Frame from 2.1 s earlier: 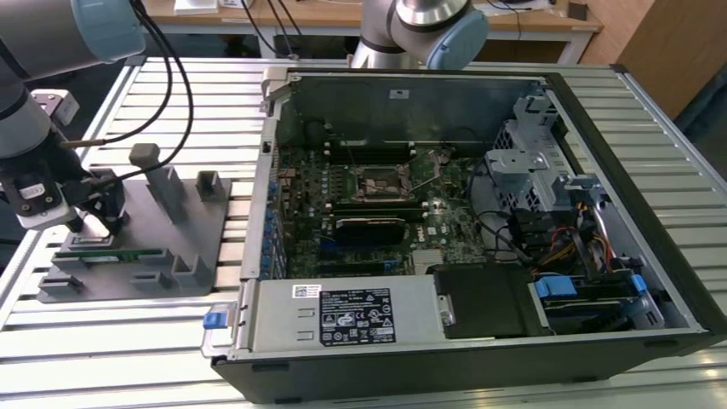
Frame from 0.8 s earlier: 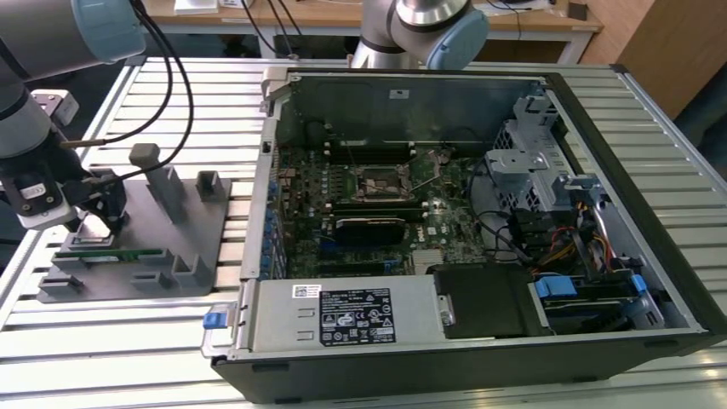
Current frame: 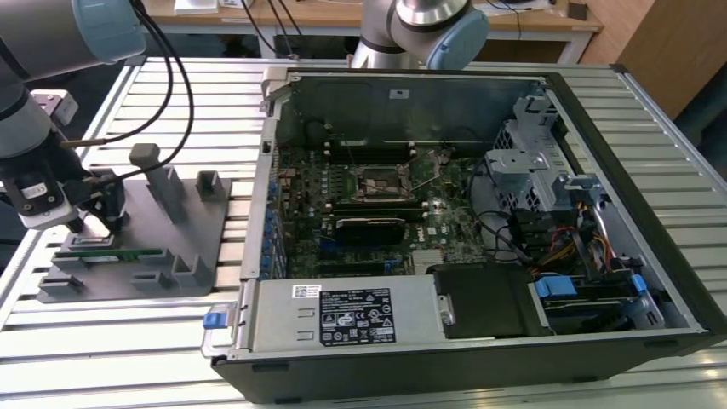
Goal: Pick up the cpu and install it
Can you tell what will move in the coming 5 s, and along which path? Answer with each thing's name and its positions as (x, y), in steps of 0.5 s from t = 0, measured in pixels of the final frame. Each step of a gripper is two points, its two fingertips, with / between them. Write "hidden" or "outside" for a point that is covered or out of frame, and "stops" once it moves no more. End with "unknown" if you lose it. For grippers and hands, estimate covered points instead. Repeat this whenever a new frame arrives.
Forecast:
silver square CPU: (98, 227) (95, 224) (93, 221) (93, 221) (92, 221) (91, 219) stops

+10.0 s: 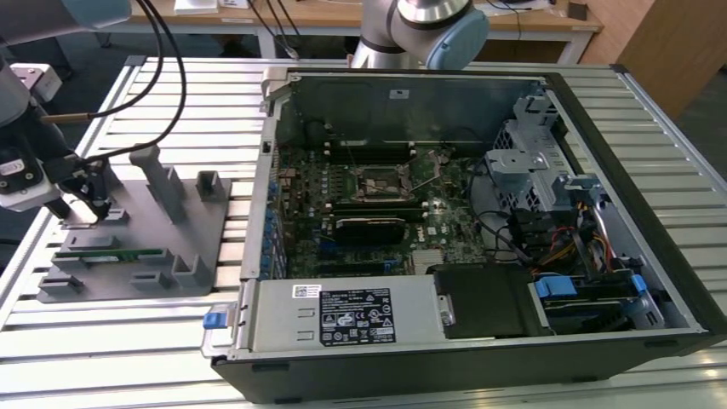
silver square CPU: (84, 210) (83, 210) (83, 210) (81, 209) (80, 208) (78, 206) (75, 202) (71, 199) (67, 194) (62, 190) (58, 186)
gripper: (110, 222)/(78, 223) (110, 222)/(77, 222) (110, 221)/(77, 222) (109, 221)/(77, 222) (108, 220)/(75, 220) (106, 217)/(73, 218) (104, 214)/(70, 215) (101, 211)/(67, 211) (97, 207)/(63, 207) (94, 203)/(59, 203) (90, 198)/(55, 199)

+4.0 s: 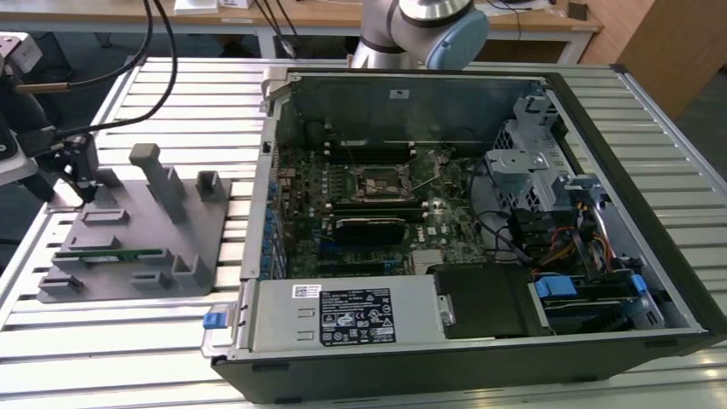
silver square CPU: (67, 194) (62, 190) (58, 186) (53, 182) (48, 177) (43, 171) (37, 165) (31, 159) (26, 154) stops
gripper: (97, 207)/(63, 207) (94, 203)/(59, 203) (90, 198)/(55, 199) (87, 194)/(51, 194) (83, 189)/(46, 189) (78, 184)/(41, 184) (74, 178)/(36, 179) (69, 172)/(31, 173) (65, 167)/(26, 168) stops

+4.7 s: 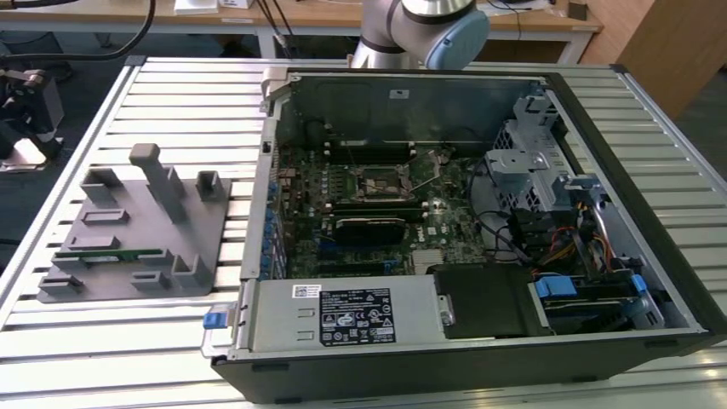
silver square CPU: (25, 153) (27, 151) (30, 149) (32, 147) (34, 144) (40, 144) (44, 144) (48, 144) (51, 144) (55, 144) (58, 144)
gripper: (65, 167)/(25, 167) (67, 167)/(28, 167) (79, 166)/(40, 167) (75, 160)/(35, 160) (74, 159)/(34, 159) (81, 158)/(41, 158) (84, 158)/(44, 158) (86, 158)/(47, 158) (89, 158)/(49, 158) (92, 158)/(52, 158) (95, 158)/(56, 158)

